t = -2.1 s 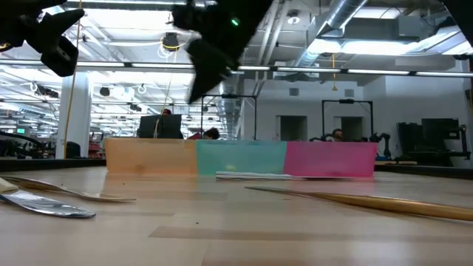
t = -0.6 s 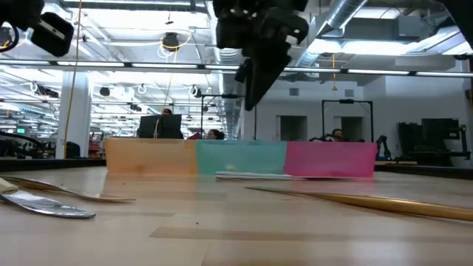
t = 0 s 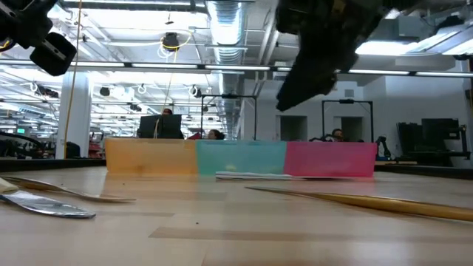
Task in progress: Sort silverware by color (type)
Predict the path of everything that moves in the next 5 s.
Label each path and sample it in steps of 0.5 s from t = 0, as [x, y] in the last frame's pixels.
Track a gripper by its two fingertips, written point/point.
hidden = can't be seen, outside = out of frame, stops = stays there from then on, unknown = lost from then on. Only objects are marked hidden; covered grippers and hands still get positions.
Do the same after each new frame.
gold utensil with long handle: [368, 202] [368, 202] [368, 202] [368, 202] [367, 201] [362, 199] [358, 197] [361, 195] [347, 177] [310, 135] [269, 94]
robot's left gripper: outside [70, 8]/outside [90, 29]/[82, 18] [89, 29]/[82, 18] [90, 36]/[83, 25] [92, 40]/[85, 29] [92, 41]/[85, 31] [92, 41]/[85, 31] [91, 43]/[84, 33] stops
robot's right gripper: [278, 100]/[279, 109] [288, 108]/[296, 114] [330, 154]/[336, 157] [358, 160]/[361, 164] [353, 192]/[358, 192] [360, 201]/[364, 198] [368, 208]/[370, 202] [371, 208]/[372, 207] [365, 195]/[366, 195] [328, 158]/[329, 158] [255, 88]/[258, 89]

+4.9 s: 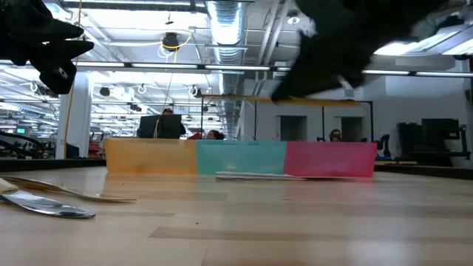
gold utensil with long handle: [281, 100] [220, 68] [208, 62] [207, 64] [178, 78] [166, 97] [171, 120] [168, 133] [170, 138] stops
robot's right gripper: [275, 101]/[277, 102] [218, 63]/[220, 65] [210, 57]/[212, 59] [197, 51]/[199, 53] [158, 49]/[160, 51] [162, 93]/[164, 95] [169, 110]/[171, 112] [167, 127]/[170, 128] [175, 141]/[177, 141] stops

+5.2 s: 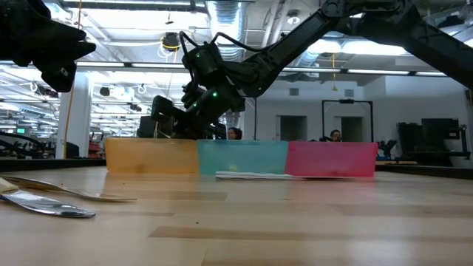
robot's right gripper: [173, 140]/[176, 141] [169, 139]/[177, 142] [164, 109]/[172, 113] [148, 39]/[157, 46] outside outside outside/[150, 4] [222, 62]/[221, 61] [263, 149]/[260, 143] [244, 128]/[245, 127] [256, 158]/[257, 155]

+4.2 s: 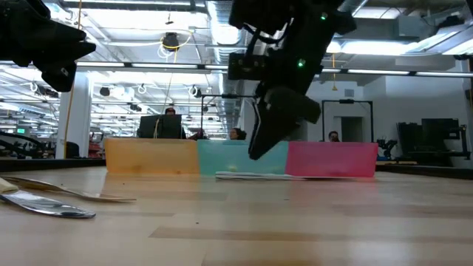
white plastic knife: [282, 177] [282, 177] [282, 177] [284, 177] [286, 167] [272, 114] [278, 93] [302, 121] [312, 143] [310, 149] [310, 149]
robot's right gripper: [253, 158]/[252, 153] [257, 136]/[258, 134] [259, 178]/[260, 174] [261, 190]/[262, 187] [263, 187]/[263, 187] [230, 106]/[231, 107] [255, 78]/[257, 78] [297, 120]/[299, 120] [307, 143]/[308, 143] [303, 144]/[305, 144] [302, 144]/[306, 145]

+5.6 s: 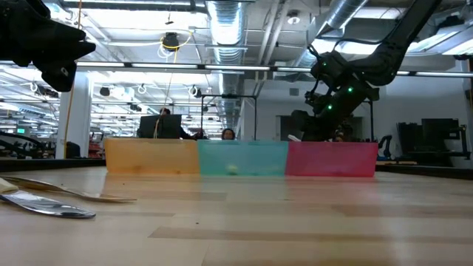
robot's right gripper: [301, 144]/[305, 145] [299, 144]/[306, 144] [283, 125]/[293, 127] [242, 75]/[248, 82] [213, 7]/[215, 25] outside outside outside outside/[40, 2] [41, 47]/[74, 64] [46, 134]/[80, 135]

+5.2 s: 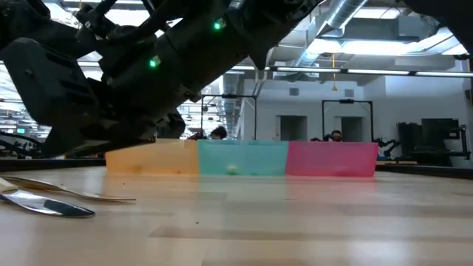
gold fork: [64, 189] [64, 190] [65, 190] [74, 185] [73, 186] [73, 187] [76, 186] [84, 183] [91, 183] stops
silver knife with cream handle: [26, 199] [26, 199] [26, 199] [26, 199] [26, 199] [26, 199] [27, 199] [33, 198] [42, 196] stops
robot's right gripper: [51, 152]/[84, 151] [49, 153]/[81, 153] [52, 176]/[84, 174] [72, 181]/[101, 180] [75, 165]/[103, 165] [60, 167]/[90, 165] [60, 177]/[91, 174] [82, 186]/[110, 184] [95, 190]/[106, 190] [100, 190]/[103, 190] [89, 185]/[105, 182]

